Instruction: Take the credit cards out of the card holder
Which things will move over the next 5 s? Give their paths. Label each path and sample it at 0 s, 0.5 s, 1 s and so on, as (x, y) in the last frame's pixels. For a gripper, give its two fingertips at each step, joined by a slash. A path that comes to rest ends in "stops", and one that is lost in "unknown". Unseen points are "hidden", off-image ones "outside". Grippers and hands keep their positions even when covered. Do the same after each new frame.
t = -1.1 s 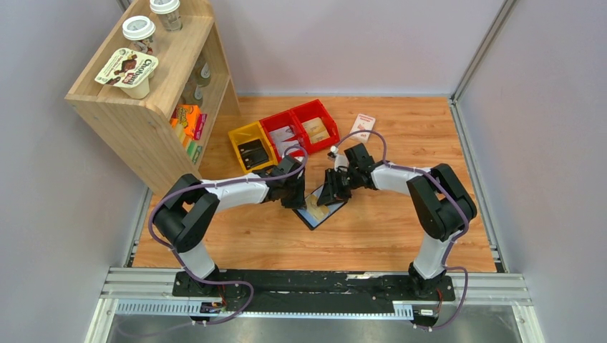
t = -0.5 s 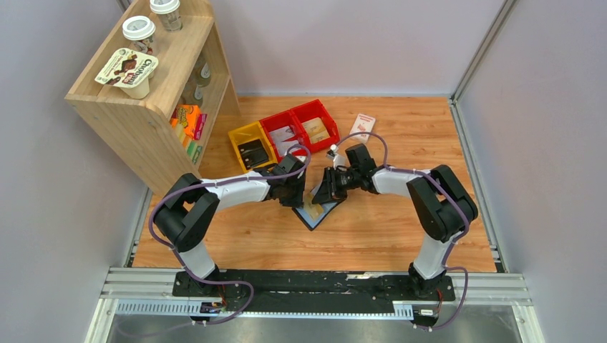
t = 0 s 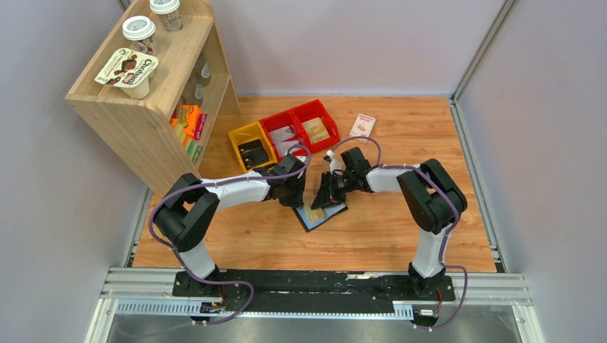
gold credit card: (314, 209) (314, 209) (314, 209) (314, 208) (314, 206) (320, 204) (320, 205) (327, 194) (335, 181) (334, 156) (323, 132)
robot's left gripper: (302, 206)/(302, 206) (302, 206)/(302, 206) (302, 206)/(302, 206) (303, 206)/(303, 206) (303, 206)/(303, 206) (303, 206)/(303, 206) (303, 206)/(303, 206) (303, 206)/(303, 206) (295, 200)/(299, 200) (245, 168)/(267, 169) (201, 179)/(225, 177)
robot's right gripper: (312, 208)/(314, 208) (318, 202)/(319, 202) (319, 203)/(322, 205) (315, 203)/(317, 204) (314, 201)/(314, 201) (322, 198)/(322, 198) (322, 201)/(324, 202) (323, 202)/(323, 202) (339, 186)/(339, 186) (345, 155)/(345, 155) (329, 126)/(329, 126)

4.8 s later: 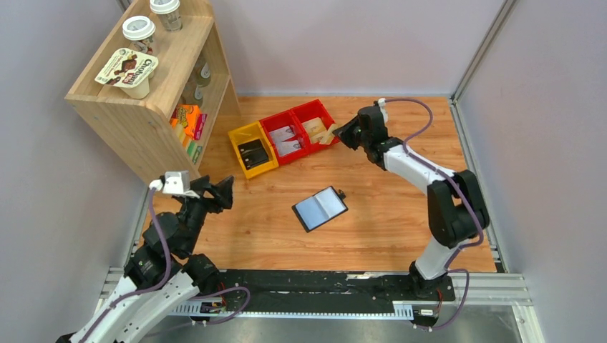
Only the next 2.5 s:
gold credit card: (328, 135) (317, 130) stops
robot's left gripper: (209, 176)/(233, 176) (201, 181)/(226, 179) (201, 182)/(226, 181) (184, 190)/(210, 187) (169, 205)/(194, 199) (168, 206)/(193, 199)
robot's right gripper: (335, 131)/(335, 131) (319, 119)/(319, 119) (313, 125)/(320, 134) (330, 113)/(350, 128) (416, 149)/(445, 160) (433, 170)/(465, 182)

